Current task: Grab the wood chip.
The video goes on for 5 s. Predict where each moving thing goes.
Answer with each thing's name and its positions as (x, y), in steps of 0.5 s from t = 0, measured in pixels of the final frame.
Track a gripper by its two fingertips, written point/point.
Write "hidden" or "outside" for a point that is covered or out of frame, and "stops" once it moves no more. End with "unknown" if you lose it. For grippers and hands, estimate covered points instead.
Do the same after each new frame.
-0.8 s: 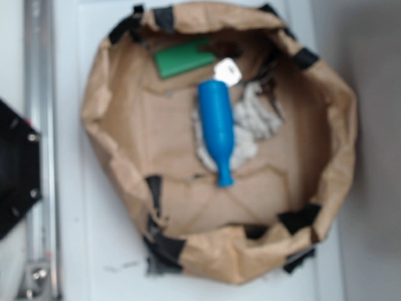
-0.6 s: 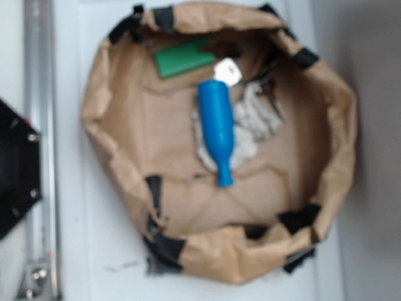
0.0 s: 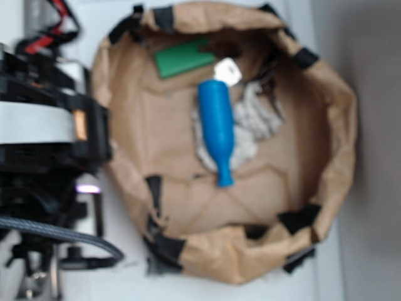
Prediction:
dark brown wood chip: (244, 232) (244, 232) (244, 232) (244, 232) hidden hidden hidden hidden hidden hidden (221, 165)
blue plastic bottle: (217, 128) (217, 128) (217, 128) (217, 128) (217, 129) (217, 130) (217, 131) (217, 131) (218, 130) (205, 119) (191, 108)
black robot gripper: (78, 85)/(78, 182) (183, 85)/(178, 161) (230, 85)/(221, 148) (253, 89)/(244, 144) (255, 123)/(244, 175) (252, 164)/(240, 212) (255, 191)/(241, 236) (265, 197)/(252, 240) (261, 200)/(252, 238) (234, 164)/(227, 201) (216, 129)/(208, 167)

